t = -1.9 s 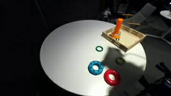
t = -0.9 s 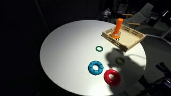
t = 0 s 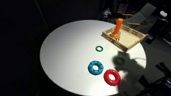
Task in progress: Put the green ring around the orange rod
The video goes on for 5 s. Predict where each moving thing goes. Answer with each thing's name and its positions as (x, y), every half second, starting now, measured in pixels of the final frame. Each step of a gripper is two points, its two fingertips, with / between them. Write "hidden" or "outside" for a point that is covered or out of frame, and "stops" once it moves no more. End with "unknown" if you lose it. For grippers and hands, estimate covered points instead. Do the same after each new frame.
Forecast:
gripper: (160, 38)/(148, 43) (148, 47)/(137, 51) (139, 53)/(129, 57) (131, 55)/(121, 59) (124, 56)/(114, 59) (121, 57)/(112, 60) (122, 56)/(112, 59) (122, 55)/(112, 58) (122, 56)/(112, 58) (123, 57)/(113, 60) (125, 58)/(115, 61)

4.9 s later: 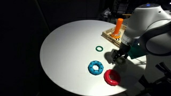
light green ridged ring: (121, 61) (121, 61) (121, 61) (122, 59) (122, 58) (122, 50) (123, 38) (123, 27) (122, 20) stops
gripper: (125, 58)/(114, 61) (126, 58)/(116, 61) (128, 59)/(117, 62) (127, 60)/(117, 62) (125, 60)/(118, 62) (127, 51)/(119, 53) (128, 39)/(120, 41) (126, 28)/(118, 29) (127, 21)/(118, 21) (128, 19)/(119, 20) (126, 20)/(118, 20)

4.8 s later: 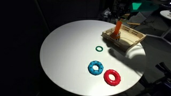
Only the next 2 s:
light green ridged ring: (122, 19) (121, 20) (120, 22) (119, 25) (118, 28)
gripper: (127, 19)/(119, 20) (125, 21)/(117, 21) (124, 21)/(116, 21) (125, 22)/(116, 21) (127, 24)/(117, 24)

